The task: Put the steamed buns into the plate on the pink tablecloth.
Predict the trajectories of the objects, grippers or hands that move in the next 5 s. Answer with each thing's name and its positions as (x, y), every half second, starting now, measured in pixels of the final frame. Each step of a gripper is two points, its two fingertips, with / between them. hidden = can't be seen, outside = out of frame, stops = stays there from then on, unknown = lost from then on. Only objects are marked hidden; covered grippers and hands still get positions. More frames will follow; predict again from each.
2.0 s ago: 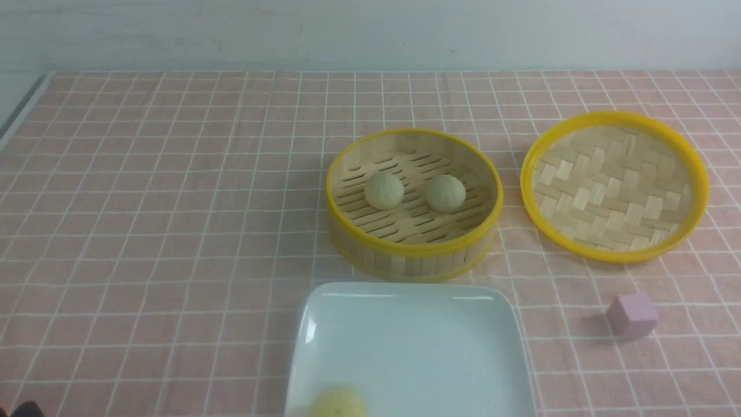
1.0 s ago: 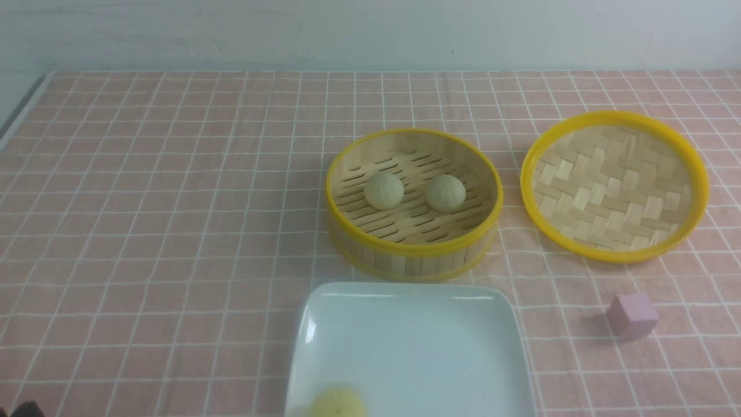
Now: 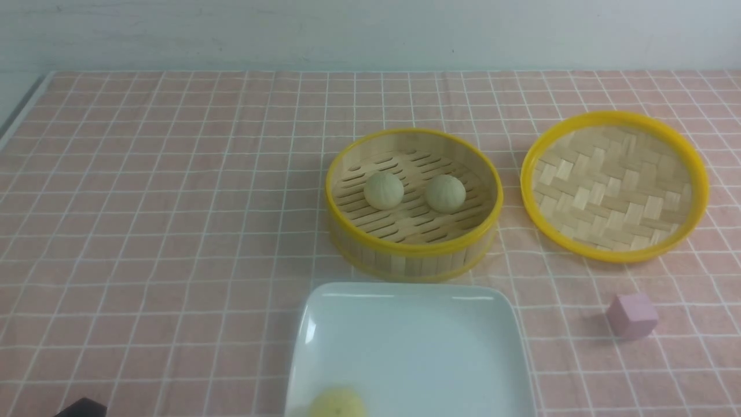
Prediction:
pale steamed bun: (446, 193) (446, 193) (446, 193) (446, 193) (448, 207) (460, 272) (471, 338) (475, 351) stops
pale steamed bun: (383, 190) (383, 190) (383, 190) (383, 190) (383, 190) (383, 190) (383, 190) (383, 190) (383, 190) (382, 186) (375, 204)
robot's left gripper: outside/(89, 411) outside/(78, 408) (48, 337)/(48, 337) (150, 387)/(151, 387) (156, 383)/(160, 381) (156, 383)/(162, 380) (157, 354)/(166, 350) (168, 233)/(189, 220) (350, 206)/(353, 206) (375, 176)/(399, 176) (359, 125)/(362, 126)
robot's right gripper: outside outside outside (586, 305)/(591, 305) (440, 184)/(469, 178) (473, 160)/(475, 160) (462, 336)/(476, 334) (542, 284)/(569, 276) (664, 398)/(664, 398) (654, 365)/(655, 365) (657, 368)/(660, 366)

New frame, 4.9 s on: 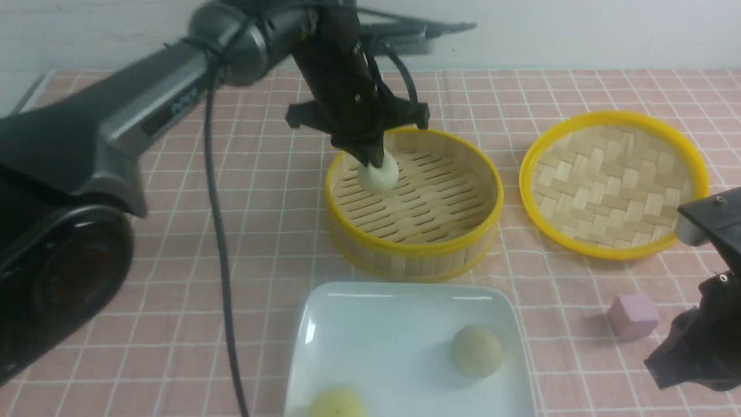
pale steamed bun: (377, 171) (366, 332) (380, 350) stops
robot's left gripper: (376, 158)/(378, 158) (362, 311)/(365, 311) (369, 333)/(399, 338) (356, 320)/(401, 330) (361, 315)/(401, 324) (383, 289)/(383, 289) (367, 244)/(368, 244) (269, 206)/(270, 206) (72, 282)/(74, 283) (115, 285)/(120, 285) (123, 345)/(129, 346)
robot's right gripper: (654, 366)/(657, 364) (659, 367)/(663, 365) outside outside outside (739, 362)/outside outside outside outside stops

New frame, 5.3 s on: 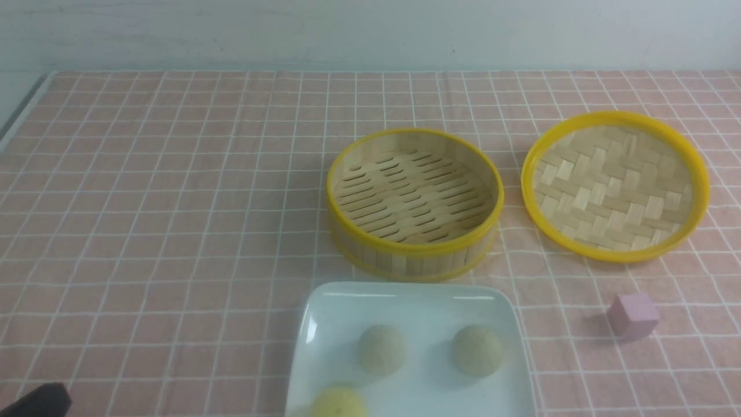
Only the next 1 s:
robot's left gripper: (56, 394)/(63, 394) (6, 416)/(15, 414) outside

